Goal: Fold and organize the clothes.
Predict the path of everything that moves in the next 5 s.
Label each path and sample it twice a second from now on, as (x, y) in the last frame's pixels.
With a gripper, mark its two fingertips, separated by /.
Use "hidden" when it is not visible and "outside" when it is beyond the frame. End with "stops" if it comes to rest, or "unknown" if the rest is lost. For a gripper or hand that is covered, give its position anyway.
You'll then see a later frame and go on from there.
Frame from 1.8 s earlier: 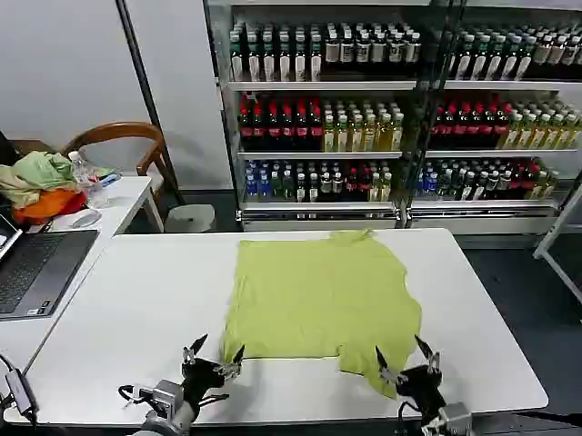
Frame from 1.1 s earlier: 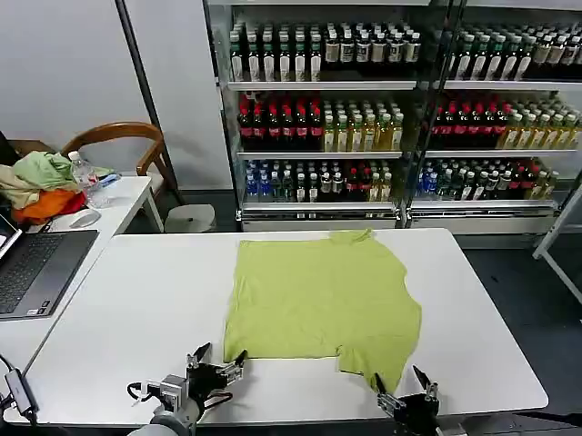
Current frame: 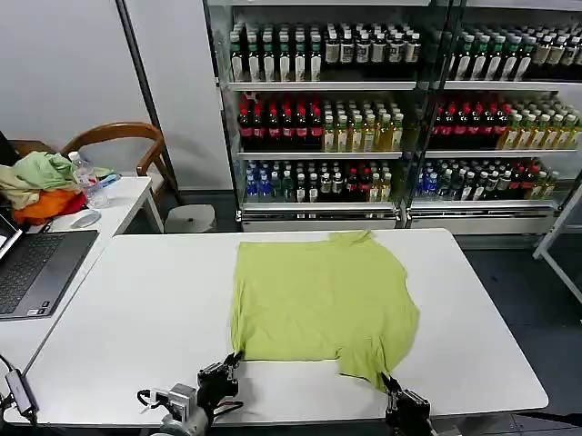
lime green T-shirt: (326, 304) (322, 315) (318, 322) (316, 317) (314, 307) (312, 302) stops
robot's left gripper: (240, 353)/(241, 353) (225, 360)/(227, 361) (216, 374)/(218, 374) (218, 346)/(220, 346) (227, 323)/(228, 324) (230, 311)/(232, 311) (219, 308)/(240, 311) (212, 307)/(239, 312) (202, 307)/(230, 313) (219, 322)/(221, 322) (223, 326)/(225, 326)
robot's right gripper: (385, 382)/(385, 382) (386, 396)/(386, 396) (390, 385)/(390, 385) (386, 341)/(386, 341) (380, 315)/(380, 315) (377, 305)/(377, 305) (379, 305)/(379, 305) (370, 308)/(398, 300) (384, 319)/(414, 313) (398, 336)/(398, 336) (399, 341)/(399, 341)

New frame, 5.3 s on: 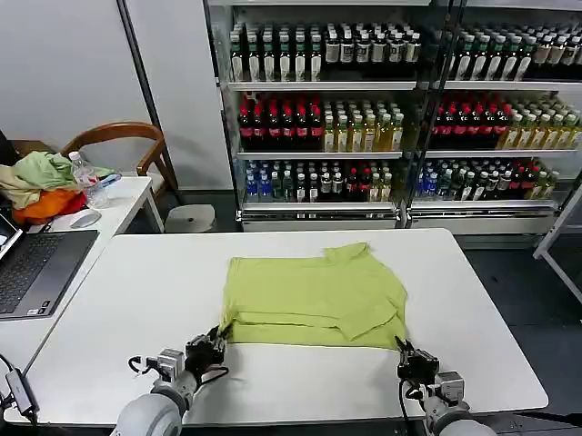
lime green T-shirt: (315, 300) (311, 309) (302, 325) (299, 334) stops
robot's left gripper: (226, 329)/(227, 329) (219, 342)/(220, 343) (201, 362)/(203, 363) (182, 366)/(214, 375) (175, 337)/(208, 347) (184, 301)/(214, 308) (184, 284)/(211, 289) (188, 281)/(214, 285) (211, 286)/(212, 287) (218, 288)/(219, 288) (215, 288)/(217, 288)
robot's right gripper: (398, 341)/(398, 341) (395, 350)/(395, 350) (394, 366)/(394, 366) (377, 379)/(409, 369) (382, 336)/(415, 327) (354, 279)/(382, 274) (340, 262)/(366, 259) (338, 265)/(363, 263) (349, 264)/(349, 264) (347, 265)/(347, 265) (346, 260)/(346, 260)

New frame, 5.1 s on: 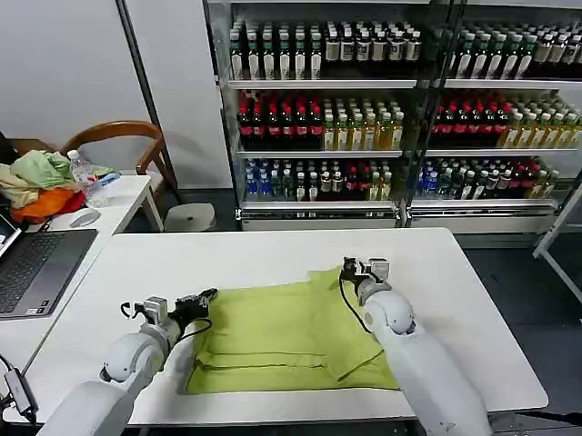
lime green T-shirt: (297, 336) (297, 341) (296, 346) (296, 351) (296, 352) (296, 353) (296, 353) (296, 353) (296, 353) (293, 353) (264, 352)
robot's left gripper: (214, 288)/(216, 288) (211, 291)/(212, 292) (213, 305)/(215, 306) (212, 318)/(214, 318) (208, 322)/(209, 322) (194, 329)/(221, 337) (190, 324)/(219, 331) (182, 341)/(213, 339) (198, 349)/(200, 349) (209, 349)/(211, 349) (182, 337)/(183, 337)
robot's right gripper: (346, 258)/(346, 258) (355, 268)/(355, 268) (358, 293)/(358, 293) (362, 307)/(362, 307) (364, 311)/(364, 311) (351, 319)/(380, 314) (358, 318)/(389, 312) (362, 325)/(395, 319) (365, 326)/(397, 320) (367, 326)/(399, 319) (366, 319)/(398, 313)

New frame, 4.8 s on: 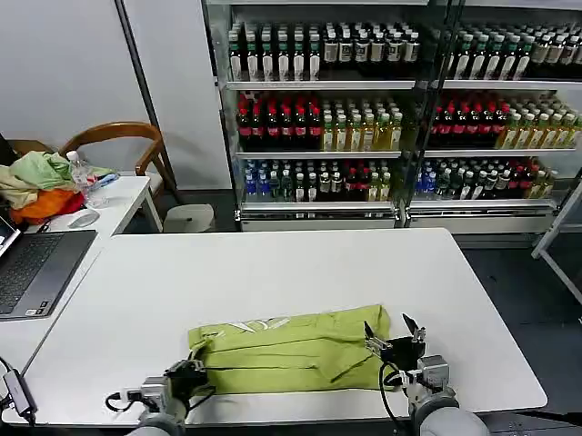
lime green T-shirt: (290, 353) (226, 351) (232, 348) (251, 349) (258, 350) (258, 351) (258, 351) (248, 350) (230, 348) (213, 347) (124, 336)
robot's left gripper: (202, 346)/(203, 346) (131, 323)/(133, 323) (157, 306)/(159, 306) (238, 317)/(240, 318) (253, 312)/(283, 323) (230, 299)/(261, 307) (192, 328)/(223, 329) (210, 339)/(212, 339) (215, 340)/(217, 340) (171, 321)/(172, 321) (76, 289)/(79, 289)
robot's right gripper: (367, 322)/(399, 316) (364, 314)/(396, 307) (367, 312)/(399, 305) (373, 312)/(406, 305) (372, 312)/(405, 306) (371, 310)/(404, 304) (372, 311)/(404, 305) (373, 310)/(405, 304) (373, 310)/(405, 304) (372, 307)/(405, 301) (368, 307)/(400, 300)

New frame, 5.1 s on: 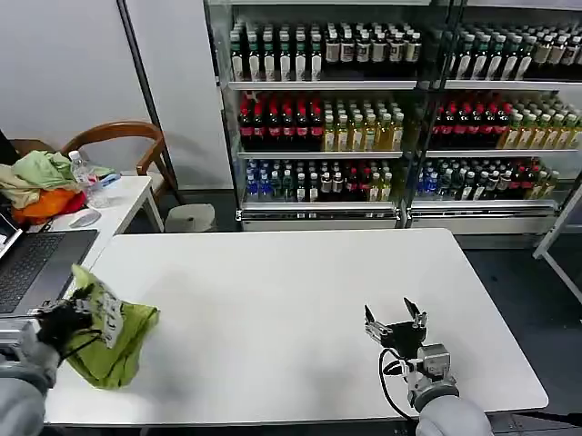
lime green T-shirt: (106, 334) (195, 342) (237, 337) (258, 342) (258, 342) (258, 342) (258, 342) (258, 342) (270, 334) (285, 324) (300, 314)
robot's left gripper: (86, 284)/(89, 284) (233, 314)/(235, 314) (265, 297)/(298, 307) (261, 281)/(294, 290) (166, 278)/(202, 282) (140, 280)/(177, 283) (135, 284)/(172, 287) (133, 291)/(170, 292) stops
robot's right gripper: (368, 307)/(401, 301) (370, 310)/(403, 303) (372, 303)/(405, 297) (361, 298)/(394, 292) (317, 317)/(346, 309) (288, 337)/(315, 332) (291, 321)/(317, 317) (296, 308)/(296, 308) (295, 307)/(295, 307) (315, 289)/(315, 289) (329, 283)/(329, 283)

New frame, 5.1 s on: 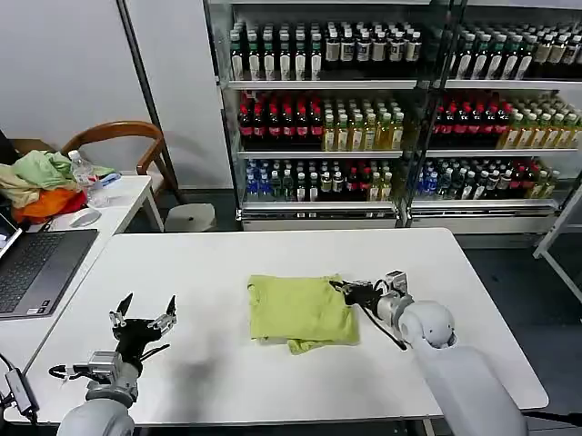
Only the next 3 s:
robot's left gripper: (137, 293)/(173, 294) (137, 293)/(173, 295) (140, 292)/(176, 293) (152, 285)/(187, 288) (165, 274)/(200, 280) (168, 266)/(203, 273) (169, 261)/(204, 268)
robot's right gripper: (331, 284)/(331, 284) (336, 284)/(336, 284) (329, 288)/(349, 276) (349, 273)/(371, 263) (378, 261)/(406, 254) (391, 264)/(420, 256) (394, 260)/(425, 251)

